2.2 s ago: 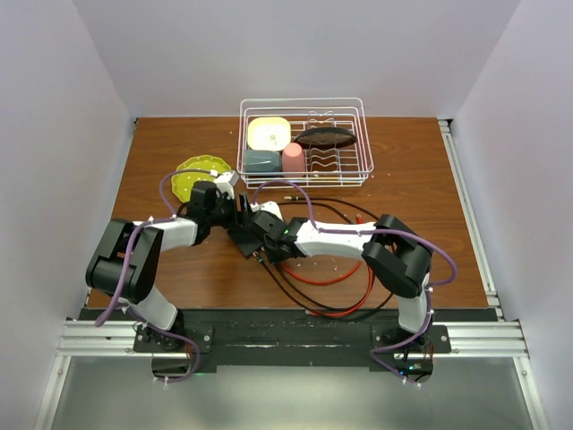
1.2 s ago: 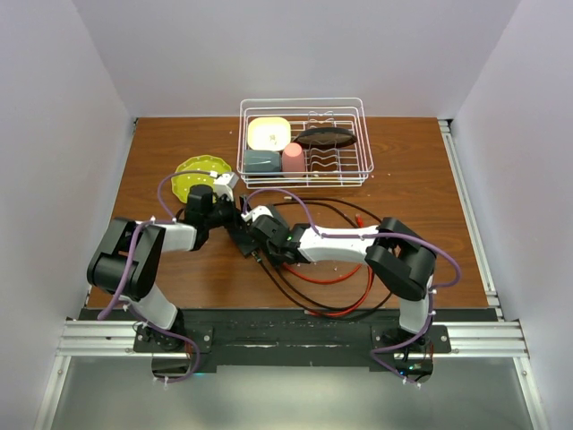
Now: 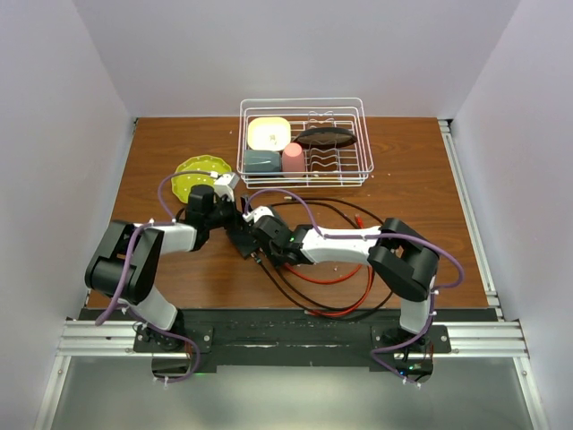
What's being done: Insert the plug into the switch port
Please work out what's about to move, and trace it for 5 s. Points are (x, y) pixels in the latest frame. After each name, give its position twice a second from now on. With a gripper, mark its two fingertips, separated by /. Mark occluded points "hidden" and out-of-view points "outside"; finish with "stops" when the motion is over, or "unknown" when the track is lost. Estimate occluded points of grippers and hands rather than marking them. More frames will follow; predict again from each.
black network switch: (256, 230) (258, 229) (262, 230) (265, 230) (270, 228) (273, 227) (276, 226) (279, 225) (280, 223) (279, 223) (270, 229)
red ethernet cable: (321, 258) (323, 258) (325, 259) (328, 259) (328, 259) (328, 259) (329, 259) (331, 258) (332, 256) stops
red ethernet cable: (355, 276) (355, 276) (358, 276) (361, 276) (360, 276) (359, 276) (359, 276) (360, 276) (363, 275) (363, 275) (367, 272)
robot's left gripper: (247, 217)/(263, 220) (252, 216)/(266, 220) (257, 218)/(264, 220) (262, 216)/(265, 217) (272, 212)/(275, 214) (274, 212)/(277, 214) (279, 212)/(281, 214) (281, 212)/(283, 213) (282, 210)/(284, 212) (280, 209)/(283, 211) (259, 214)/(270, 219)
robot's right gripper: (278, 256)/(278, 256) (282, 256)/(282, 256) (285, 256)/(285, 256) (288, 256)/(288, 256) (289, 255)/(289, 255) (289, 255)/(289, 255) (291, 254)/(291, 254) (294, 252)/(294, 252) (296, 248)/(296, 248) (295, 248)/(295, 248) (290, 248)/(291, 247)

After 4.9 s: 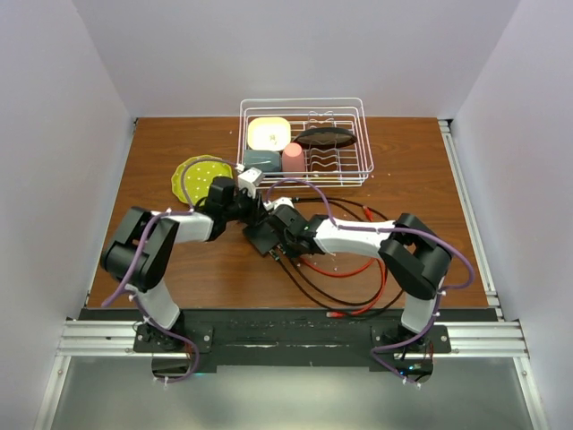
black network switch: (273, 228) (255, 230) stops
red ethernet cable: (333, 253) (322, 248) stops
red ethernet cable: (369, 272) (361, 269) (360, 269) (360, 269) (360, 269) (359, 269) (357, 269) (350, 272) (342, 275) (337, 274) (329, 267)
black ethernet cable: (343, 256) (333, 251) stops
robot's left gripper: (267, 213)/(271, 215) (239, 215)/(261, 221) (231, 194)/(256, 202) (235, 186)/(258, 197) (241, 188)/(262, 202) (243, 190)/(264, 204) (244, 191)/(265, 205) (245, 191)/(265, 205) stops
robot's right gripper: (293, 249)/(294, 248) (274, 251)/(278, 249) (276, 253)/(296, 243) (287, 243)/(316, 231) (308, 245)/(335, 234) (302, 235)/(328, 223) (305, 225)/(327, 218) (303, 234)/(328, 224) (314, 221)/(320, 220) (329, 217)/(329, 217) (324, 192)/(324, 192)

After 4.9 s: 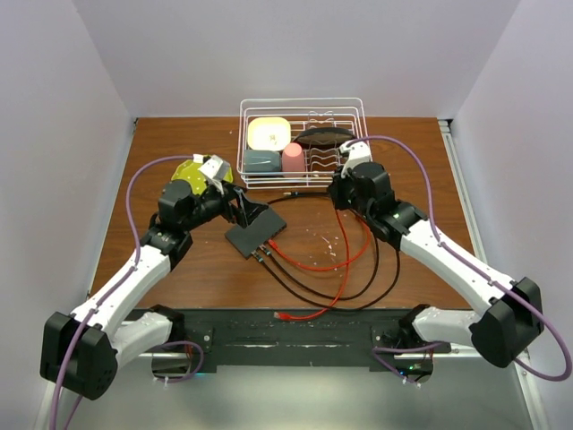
red ethernet cable: (330, 266) (323, 269) (320, 272) (314, 266) (309, 249) (311, 235) (324, 230) (307, 247) (305, 255) (279, 279) (287, 274)
robot's left gripper: (246, 189)/(267, 204) (278, 202)/(289, 220) (305, 213)/(311, 229) (305, 213)/(307, 214) (285, 196)/(287, 197) (265, 193)/(266, 195) (249, 182)/(251, 184) (266, 185)/(268, 187) (274, 188)/(276, 190) (273, 187)/(275, 189) (229, 172)/(250, 192)
robot's right gripper: (329, 189)/(329, 189) (312, 194)/(312, 194) (295, 204)/(295, 204) (290, 210)/(308, 200) (292, 237)/(314, 222) (302, 220)/(330, 212) (317, 205)/(349, 199) (280, 220)/(302, 200) (263, 215)/(280, 194) (257, 209)/(257, 209) (272, 204)/(272, 204)

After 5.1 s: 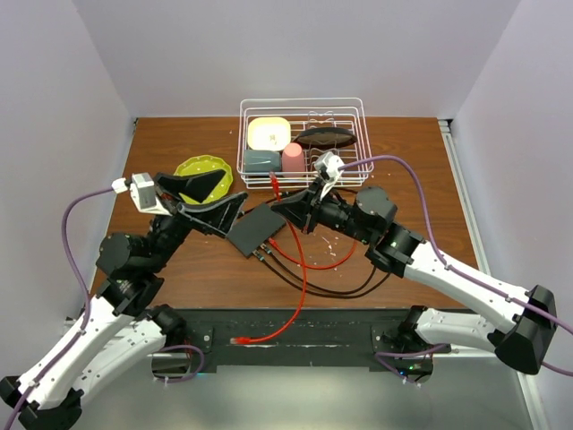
red ethernet cable: (290, 271) (290, 282) (295, 290) (297, 290) (295, 278) (301, 268) (300, 261) (292, 277) (330, 279) (350, 283) (351, 286)
robot's left gripper: (225, 170)/(247, 189) (256, 177)/(271, 193) (275, 190)/(276, 193) (272, 187)/(280, 200) (275, 190)/(277, 192) (253, 177)/(255, 178) (253, 176)/(255, 177) (232, 172)/(258, 179) (245, 174)/(270, 192) (262, 196)/(268, 232) (274, 228)/(264, 270)
robot's right gripper: (273, 205)/(273, 205) (269, 218)/(269, 218) (267, 229)/(267, 229) (268, 229)/(268, 229) (268, 232)/(275, 220) (249, 218)/(265, 201) (248, 199)/(253, 195) (263, 195)/(263, 195) (286, 210)/(286, 210) (285, 249)/(285, 249) (280, 257)/(280, 257)

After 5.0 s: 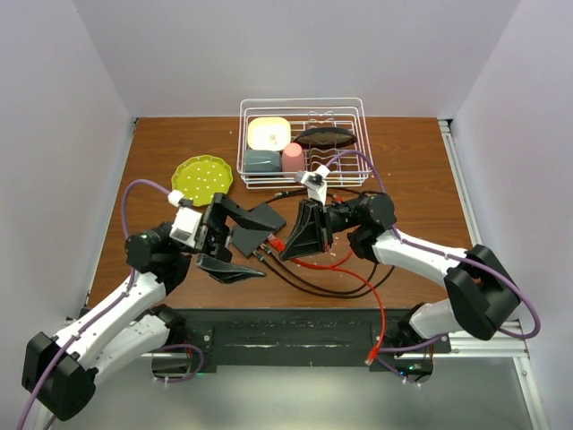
red ethernet cable: (351, 286) (352, 290) (348, 288) (344, 271) (331, 239) (312, 218) (308, 221) (306, 221) (305, 223) (303, 228) (305, 230)
robot's left gripper: (275, 228)/(266, 270) (280, 229)/(274, 257) (281, 249)/(280, 253) (274, 247)/(273, 252) (279, 217)/(279, 221) (281, 196)/(282, 199) (282, 195)/(283, 197) (282, 195)/(283, 197) (282, 195)/(283, 197) (283, 195)/(284, 197) (258, 174)/(279, 190)
robot's right gripper: (280, 257)/(280, 257) (276, 267)/(276, 267) (276, 264)/(275, 264) (269, 251)/(264, 223) (318, 201)/(344, 184) (301, 202)/(320, 186) (283, 209)/(297, 191) (278, 214)/(288, 198) (275, 213)/(279, 206) (277, 209)/(277, 209) (281, 209)/(281, 209)

